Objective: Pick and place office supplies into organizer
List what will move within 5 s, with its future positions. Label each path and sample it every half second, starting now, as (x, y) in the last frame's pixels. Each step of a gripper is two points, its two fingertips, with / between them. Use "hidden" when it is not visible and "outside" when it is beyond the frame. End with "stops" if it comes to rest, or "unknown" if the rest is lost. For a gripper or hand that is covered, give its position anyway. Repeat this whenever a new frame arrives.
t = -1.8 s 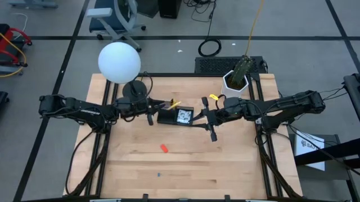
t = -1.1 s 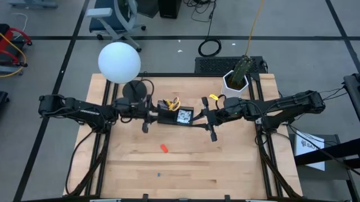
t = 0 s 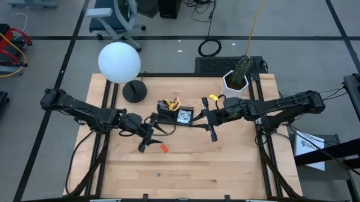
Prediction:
robot's left gripper: (167, 133)/(163, 142) (160, 136)/(156, 144) (158, 136)/(154, 144) (155, 136)/(151, 143) (165, 143)/(159, 149) (165, 144)/(159, 149) (166, 143)/(160, 147) (167, 146)/(161, 151) stops

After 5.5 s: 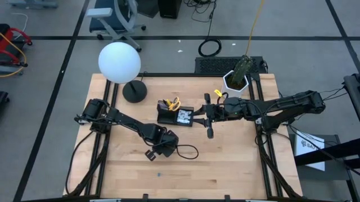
robot's left gripper: (164, 150)/(162, 152) (164, 150)/(163, 151) (167, 147)/(165, 148) (167, 138)/(166, 140) (169, 126)/(167, 127) (168, 118)/(166, 120) (168, 116)/(167, 118) (168, 116)/(167, 118) (169, 114)/(166, 119) (169, 120)/(166, 125) (169, 132)/(165, 137)

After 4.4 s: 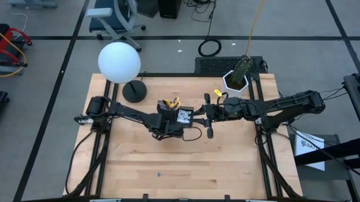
robot's left gripper: (169, 118)/(166, 123) (169, 129)/(166, 134) (168, 146)/(164, 151) (168, 162)/(163, 167) (166, 167)/(161, 173) (164, 169)/(161, 175) (165, 171)/(164, 178) (162, 168)/(161, 175) (159, 167)/(158, 174) (160, 170)/(159, 177) (160, 170)/(159, 177)
robot's right gripper: (188, 119)/(188, 115) (188, 119)/(188, 115) (188, 119)/(188, 115) (188, 115)/(188, 112) (188, 109)/(188, 106) stops

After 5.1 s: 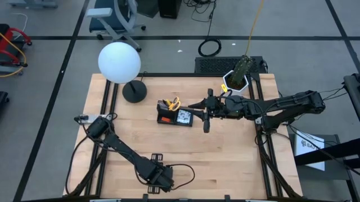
robot's left gripper: (159, 170)/(159, 177) (159, 170)/(158, 177) (161, 169)/(160, 176) (161, 169)/(161, 176) (160, 169)/(160, 176) (159, 171)/(159, 173) (159, 171)/(159, 173) (162, 165)/(162, 167) (165, 146)/(165, 148) (168, 125)/(169, 127) (167, 113)/(168, 115)

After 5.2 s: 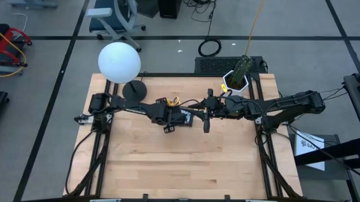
robot's left gripper: (167, 111)/(168, 113) (167, 113)/(168, 116) (168, 113)/(169, 118) (172, 120)/(172, 125) (173, 120)/(173, 126) (164, 119)/(165, 126) (170, 134)/(169, 142) (173, 132)/(173, 139) (173, 115)/(173, 121) (156, 108)/(156, 115) (148, 106)/(148, 112)
robot's right gripper: (188, 110)/(188, 107) (188, 110)/(188, 107) (188, 110)/(188, 107) (188, 110)/(188, 107) (188, 109)/(188, 106) (197, 115)/(197, 112) (208, 116)/(207, 113) (208, 118)/(207, 115) (207, 117)/(207, 113) (213, 114)/(213, 110) (232, 109)/(231, 106)

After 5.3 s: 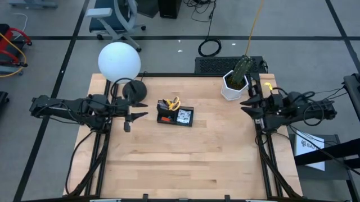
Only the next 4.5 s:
robot's left gripper: (148, 105)/(148, 112) (146, 105)/(147, 111) (146, 104)/(147, 111) (146, 104)/(147, 111) (144, 99)/(145, 105) (136, 101)/(136, 107) (128, 103)/(128, 109) stops
robot's right gripper: (241, 107)/(240, 104) (248, 107)/(247, 103) (246, 102)/(246, 99) (244, 103)/(244, 99) (248, 101)/(248, 97) (253, 101)/(253, 98) (260, 108)/(259, 104) (255, 110)/(254, 106) (252, 106)/(252, 102) (251, 104)/(251, 101)

